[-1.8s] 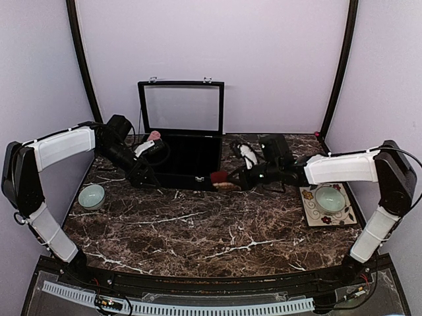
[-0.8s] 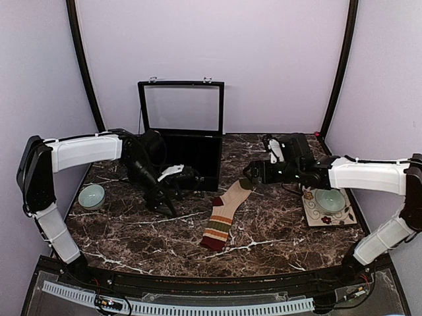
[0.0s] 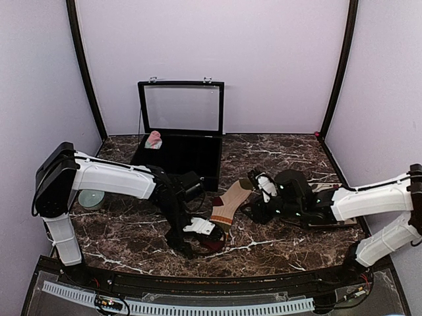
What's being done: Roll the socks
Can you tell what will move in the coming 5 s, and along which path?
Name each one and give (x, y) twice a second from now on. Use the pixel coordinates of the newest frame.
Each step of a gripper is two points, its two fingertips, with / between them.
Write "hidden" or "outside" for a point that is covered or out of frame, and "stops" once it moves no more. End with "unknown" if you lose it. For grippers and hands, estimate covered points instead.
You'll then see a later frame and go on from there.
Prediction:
robot's left gripper: (202, 241)/(192, 257) (205, 239)/(199, 249) (206, 243)/(206, 243) (207, 240)/(207, 240) (205, 240)/(205, 241) (206, 238)/(202, 243) (194, 224)/(190, 234) (208, 235)/(202, 246) (207, 231)/(202, 240) (209, 223)/(204, 233) (206, 227)/(201, 237)
robot's right gripper: (240, 208)/(250, 202) (241, 232)/(247, 222) (229, 253)/(233, 240) (222, 258)/(226, 245) (219, 252)/(222, 243) (218, 242)/(218, 242) (227, 236)/(228, 236) (222, 233)/(222, 233) stops

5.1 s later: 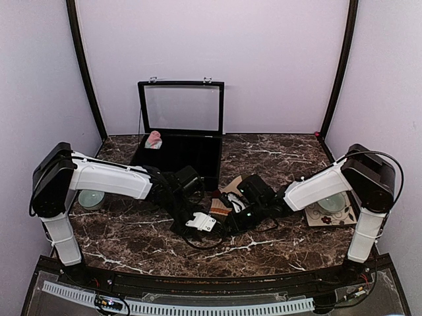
robot's left gripper: (206, 232)/(201, 241) (209, 231)/(204, 240) (211, 229)/(206, 237) (211, 228)/(207, 235) (210, 229)/(206, 235) (211, 229)/(210, 230) (208, 234)/(207, 235) (205, 240)/(204, 241) stops
robot's right gripper: (221, 232)/(221, 232) (221, 232)/(221, 232) (222, 232)/(222, 232) (222, 232)/(222, 232) (222, 232)/(222, 232) (225, 232)/(228, 232) (233, 240)/(237, 232) (216, 259)/(218, 252) (212, 249)/(214, 242) (213, 245)/(214, 240) (213, 244)/(213, 244)

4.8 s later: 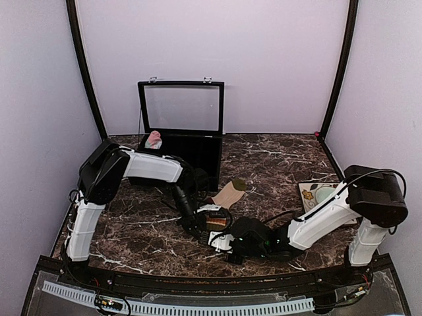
robot's left gripper: (204, 241)/(203, 242) (202, 237)/(198, 242) (187, 214)/(183, 227) (201, 230)/(196, 241) (207, 233)/(204, 240) (207, 233)/(204, 239) (208, 234)/(203, 244) (207, 238)/(204, 245) (208, 237)/(206, 242) (208, 239)/(208, 240) (205, 243)/(204, 244)
robot's right gripper: (213, 245)/(213, 244) (214, 242)/(214, 242) (213, 242)/(213, 242) (217, 241)/(217, 241) (216, 241)/(216, 241) (216, 241)/(216, 241) (216, 241)/(216, 241) (216, 241)/(217, 241) (218, 241)/(218, 241) (218, 238)/(224, 238) (235, 227)/(253, 220)

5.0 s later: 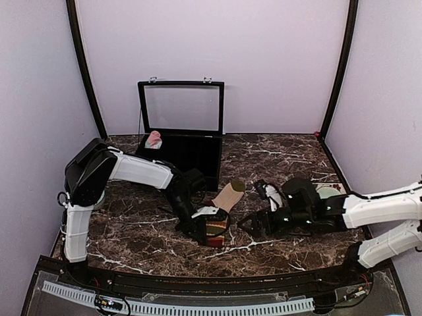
robot's left gripper: (204, 244)/(204, 245) (205, 247)/(205, 247) (206, 245)/(206, 245) (206, 244)/(206, 244) (206, 244)/(206, 244) (204, 245)/(205, 244) (194, 221)/(193, 233) (182, 188)/(184, 210) (200, 232)/(193, 247) (201, 235)/(196, 246) (201, 235)/(199, 239)
robot's right gripper: (239, 223)/(257, 216) (259, 210)/(279, 199) (233, 241)/(240, 225) (215, 255)/(216, 247) (213, 252)/(214, 245) (214, 248)/(214, 248) (210, 245)/(210, 245) (207, 244)/(207, 244) (210, 243)/(210, 243) stops

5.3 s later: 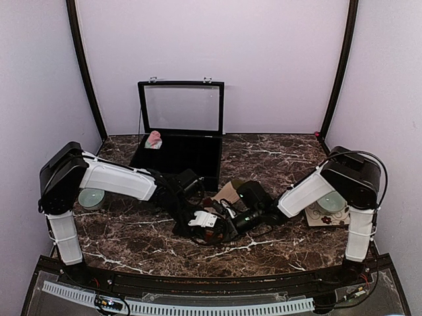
robot's left gripper: (203, 235)/(202, 237) (201, 238)/(201, 239) (201, 240)/(201, 240) (200, 240)/(199, 240) (199, 240)/(199, 240) (199, 240)/(199, 240) (199, 240)/(199, 240) (199, 240)/(199, 240) (199, 240)/(199, 240) (195, 236)/(193, 240) (177, 216)/(172, 238)
robot's right gripper: (212, 242)/(214, 242) (234, 237)/(241, 234) (218, 252)/(222, 243) (210, 247)/(211, 242) (207, 249)/(208, 244) (204, 238)/(206, 234) (208, 240)/(210, 236) (206, 240)/(208, 233) (208, 243)/(209, 240) stops

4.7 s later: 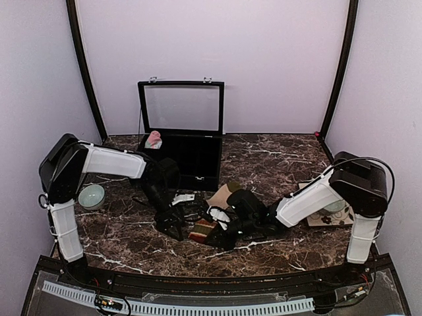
robot's left gripper: (184, 227)/(182, 241) (183, 211)/(175, 235) (204, 227)/(192, 249) (204, 234)/(199, 244) (204, 237)/(203, 239) stops
robot's right gripper: (206, 242)/(206, 242) (211, 241)/(211, 240) (210, 240)/(210, 240) (211, 240)/(211, 240) (211, 240)/(211, 240) (212, 235)/(219, 235) (238, 217)/(257, 205) (237, 234)/(246, 218) (205, 248)/(205, 237) (207, 248)/(207, 240) (206, 245)/(206, 236)

